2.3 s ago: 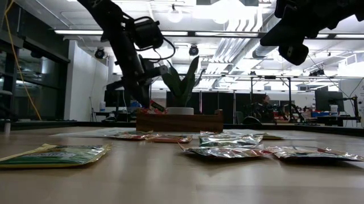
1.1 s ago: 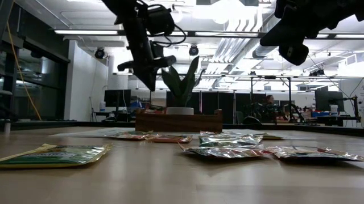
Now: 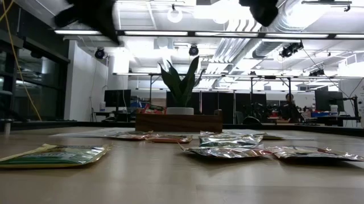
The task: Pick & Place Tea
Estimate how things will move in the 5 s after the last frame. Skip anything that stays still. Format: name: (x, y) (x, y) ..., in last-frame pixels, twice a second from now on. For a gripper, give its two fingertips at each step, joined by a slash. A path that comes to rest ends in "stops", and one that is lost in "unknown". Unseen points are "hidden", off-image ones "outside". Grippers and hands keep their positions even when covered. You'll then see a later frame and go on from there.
orange tea packet: (130, 137) (130, 137) (130, 137) (130, 137) (130, 137) (130, 137) (130, 137) (130, 136) (130, 134) (129, 132) (130, 97)
robot's left gripper: (120, 46)/(120, 46) (80, 73)/(80, 73) (65, 75)/(65, 75) (58, 88)/(58, 88) (52, 85)/(52, 85) (49, 86)/(49, 86) (48, 87)/(48, 87) (47, 90)/(47, 90) (45, 91)/(45, 91) (45, 91)/(45, 91) (52, 86)/(52, 86)
robot's right gripper: (239, 3)/(239, 4) (189, 34)/(189, 35) (134, 51)/(134, 52) (131, 97)/(133, 100) (123, 106)/(130, 111) (121, 114)/(128, 119) (118, 125)/(130, 129) (117, 135)/(132, 136) (123, 152)/(135, 149) (127, 150)/(129, 150) (122, 105)/(122, 106)

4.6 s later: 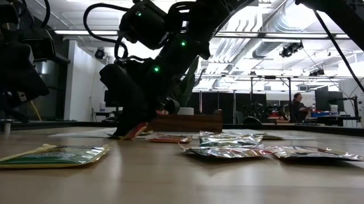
orange tea packet: (129, 131) (131, 88) (133, 36) (126, 13) (122, 6) (121, 6) (121, 7) (121, 9) (120, 11) (120, 16) (120, 22)
robot's left gripper: (45, 91)/(45, 91) (58, 80)/(58, 80) (89, 32)/(89, 32) (92, 5)/outside (97, 12)/outside (105, 16)/outside (109, 10)/outside (110, 16)/outside (109, 13)/(108, 5) (109, 13)/(109, 13) (107, 19)/(107, 19)
robot's right gripper: (124, 145)/(125, 145) (122, 94)/(122, 94) (128, 31)/(128, 31) (117, 9)/(117, 9) (113, 3)/(113, 3) (113, 3)/(113, 3) (115, 8)/(115, 8) (113, 9)/(113, 9) (113, 8)/(113, 8) (110, 4)/(110, 5) outside

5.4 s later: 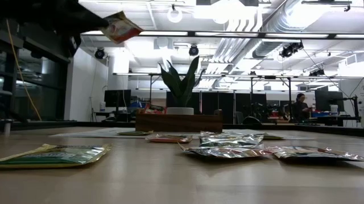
orange tea packet: (121, 27) (132, 25) (150, 25) (155, 26) (156, 26) (155, 27) (154, 27) (157, 35) (166, 54) (174, 73) (180, 83)
robot's left gripper: (107, 23)/(107, 23) (121, 19)/(121, 19) (145, 20)/(145, 20) (149, 18)/(149, 18) (149, 18)/(149, 18) (149, 19)/(149, 19) (148, 19)/(148, 19) (148, 20)/(148, 20) (140, 26)/(139, 22) (114, 21)/(114, 14) (110, 32)/(111, 18)
robot's right gripper: outside outside outside outside/(170, 3) (167, 5)/(168, 12) (156, 12)/(157, 19) (155, 11)/(156, 17) (156, 17)/(156, 17) (162, 26)/(162, 26) (174, 58)/(174, 58) (182, 77)/(182, 77)

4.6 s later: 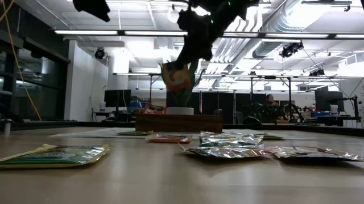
orange tea packet: (176, 76) (181, 85) (179, 98) (179, 104) (179, 110) (180, 117) stops
robot's left gripper: (110, 22)/(111, 13) (112, 32)/(113, 16) (115, 31)/(117, 15) (115, 30)/(118, 13) (116, 29)/(119, 12) (116, 28)/(118, 11) (115, 28)/(116, 10) (114, 29)/(114, 12) (111, 34)/(111, 17) (110, 34)/(110, 18) (107, 42)/(106, 27)
robot's right gripper: (176, 65)/(176, 65) (182, 77)/(182, 77) (178, 86)/(178, 86) (179, 95)/(179, 95) (179, 96)/(179, 96) (178, 95)/(179, 96) (174, 89)/(176, 93) (169, 87)/(170, 92) (167, 87)/(170, 91) (178, 55)/(181, 60) (185, 40)/(187, 46)

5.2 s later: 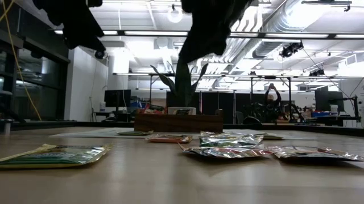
orange tea packet: (169, 139) (169, 139) (169, 139) (168, 139) (168, 138) (167, 137) (162, 133) (154, 113) (157, 85) (170, 83) (176, 97)
robot's left gripper: (105, 49)/(104, 35) (102, 48)/(98, 33) (99, 51)/(96, 36) (96, 54)/(92, 40) stops
robot's right gripper: (181, 57)/(183, 64) (183, 101)/(184, 107) (181, 117)/(184, 124) (185, 140)/(188, 138) (186, 143)/(189, 143) (192, 152)/(193, 151) (186, 138)/(186, 138) (168, 98)/(168, 98) (173, 73)/(173, 73) (180, 72)/(180, 72) (183, 85)/(183, 85)

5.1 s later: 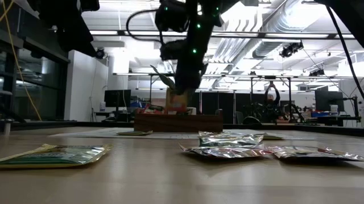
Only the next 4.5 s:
orange tea packet: (177, 100) (178, 105) (179, 110) (180, 114) (179, 117) stops
robot's right gripper: (185, 89)/(185, 89) (188, 102)/(188, 102) (190, 101)/(190, 101) (186, 105)/(186, 105) (184, 102)/(183, 100) (186, 97)/(187, 93) (204, 104)/(202, 108) (223, 124)/(219, 127) (222, 127)/(219, 130) (218, 126)/(216, 129)

